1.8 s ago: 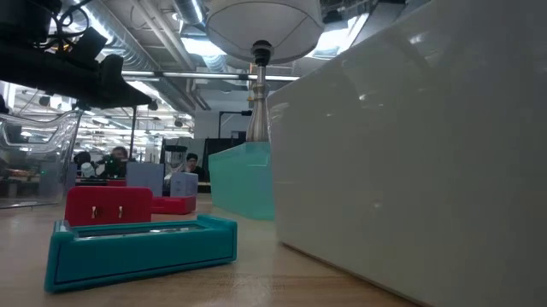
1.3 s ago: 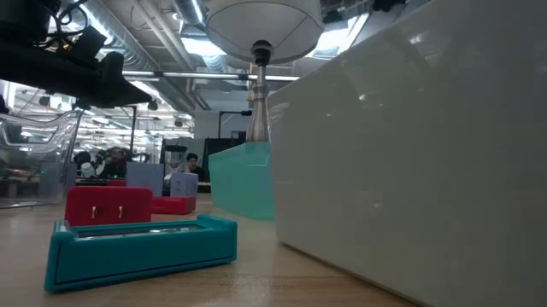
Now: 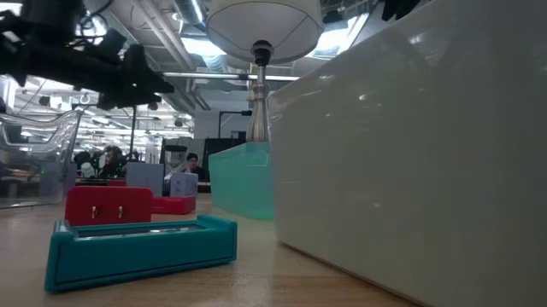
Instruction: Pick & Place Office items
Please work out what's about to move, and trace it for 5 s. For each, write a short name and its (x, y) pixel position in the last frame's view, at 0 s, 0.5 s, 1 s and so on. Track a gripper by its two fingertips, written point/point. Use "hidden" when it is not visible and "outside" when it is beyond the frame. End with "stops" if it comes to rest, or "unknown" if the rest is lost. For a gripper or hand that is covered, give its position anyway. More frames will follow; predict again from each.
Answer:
clear bottle with black cap: (174, 177) (174, 177) (174, 177) (174, 177) (174, 177) (193, 152) (218, 141) (244, 136) (256, 129) (260, 157) (262, 168)
robot's left gripper: (162, 100)/(174, 90) (177, 123)/(191, 113) (179, 144)/(194, 137) (180, 152)/(195, 145) (179, 157)/(192, 153) (192, 128)/(201, 123) (234, 86)/(239, 77) (265, 105)/(272, 99) (275, 88)/(282, 79) (285, 134)/(295, 131) (286, 128)/(298, 121)
robot's right gripper: (384, 16)/(398, 16) (383, 24)/(397, 22) (383, 28)/(398, 26) (383, 32)/(398, 28) (383, 32)/(398, 29) (383, 32)/(398, 29) (383, 32)/(399, 29) (384, 33)/(399, 31) stops

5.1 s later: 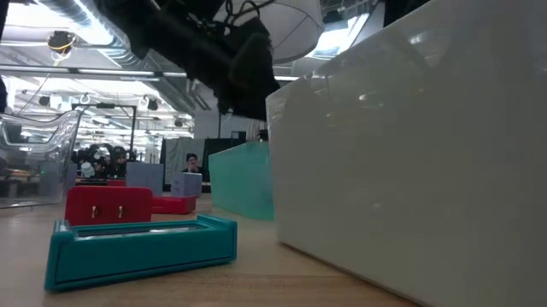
robot's left gripper: (284, 119)/(297, 111) (255, 55)/(261, 38) (238, 9)/outside (232, 8)/outside (232, 16)/outside (232, 18)/outside (232, 20)/outside (231, 22)/outside stops
robot's right gripper: (386, 33)/(401, 35) outside/(426, 5) outside outside outside outside outside outside outside outside outside

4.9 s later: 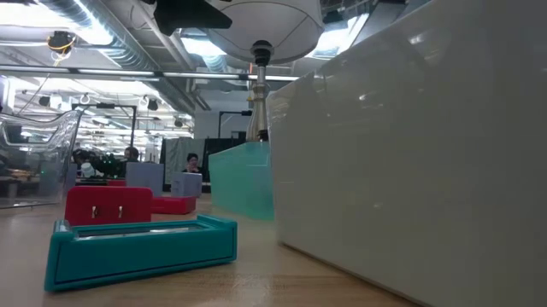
robot's left gripper: (231, 23)/outside (231, 23)/outside (225, 35)/(226, 13) (223, 38)/(224, 17) (223, 38)/(224, 17) (222, 40)/(223, 20) (221, 42)/(223, 25) (220, 44)/(223, 28) (188, 106)/(197, 98) (176, 124)/(186, 118) (172, 126)/(181, 121)
robot's right gripper: outside (345, 10)/(342, 25) (309, 103)/(306, 108) (305, 115)/(304, 120) (322, 79)/(320, 91) (399, 0)/(379, 21) (439, 28)/(424, 46) (442, 45)/(430, 62) (436, 76)/(431, 91) (448, 77)/(436, 95) (480, 73)/(454, 99)

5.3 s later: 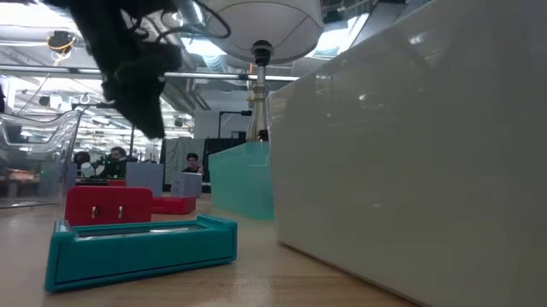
large lavender box: (144, 182) (144, 182) (144, 182) (154, 148) (148, 98) hidden hidden hidden hidden hidden hidden
robot's left gripper: (154, 139)/(164, 139) (146, 164)/(159, 161) (140, 180)/(152, 178) (152, 173)/(157, 171) (125, 75)/(128, 65) outside outside outside (4, 114)/(5, 102) (144, 60)/(155, 52) (190, 117)/(204, 116)

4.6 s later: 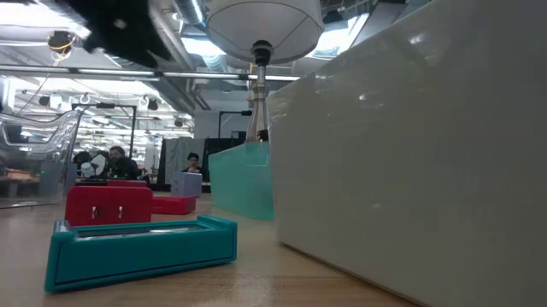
small lavender box: (186, 186) (186, 186) (186, 186) (186, 186) (188, 183) (124, 110) (60, 37) (2, 90) (2, 129) (2, 169) (2, 178)
robot's left gripper: (160, 68)/(172, 59) (188, 127)/(203, 128) (180, 166)/(197, 169) (181, 181)/(199, 184) (189, 181)/(198, 183) (197, 103)/(204, 98) (85, 43)/(84, 19) outside outside outside outside

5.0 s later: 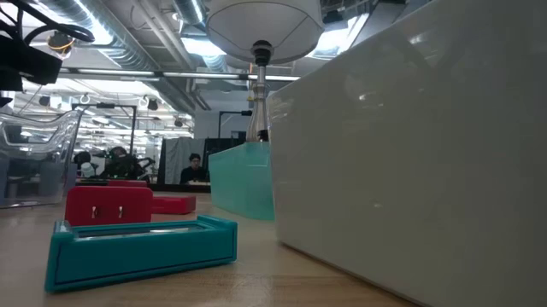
small red box: (127, 191) (127, 191) (127, 191) (127, 191) (127, 191) (127, 191) (131, 191) (170, 144) (164, 60) (21, 39) hidden
robot's left gripper: outside (81, 51)/(90, 43) (129, 74)/(149, 77) (140, 121)/(156, 130) (133, 166)/(152, 170) (124, 186)/(147, 187) (130, 190)/(147, 190) (170, 148)/(184, 142) (169, 72)/(179, 55) (18, 53)/(22, 47) outside

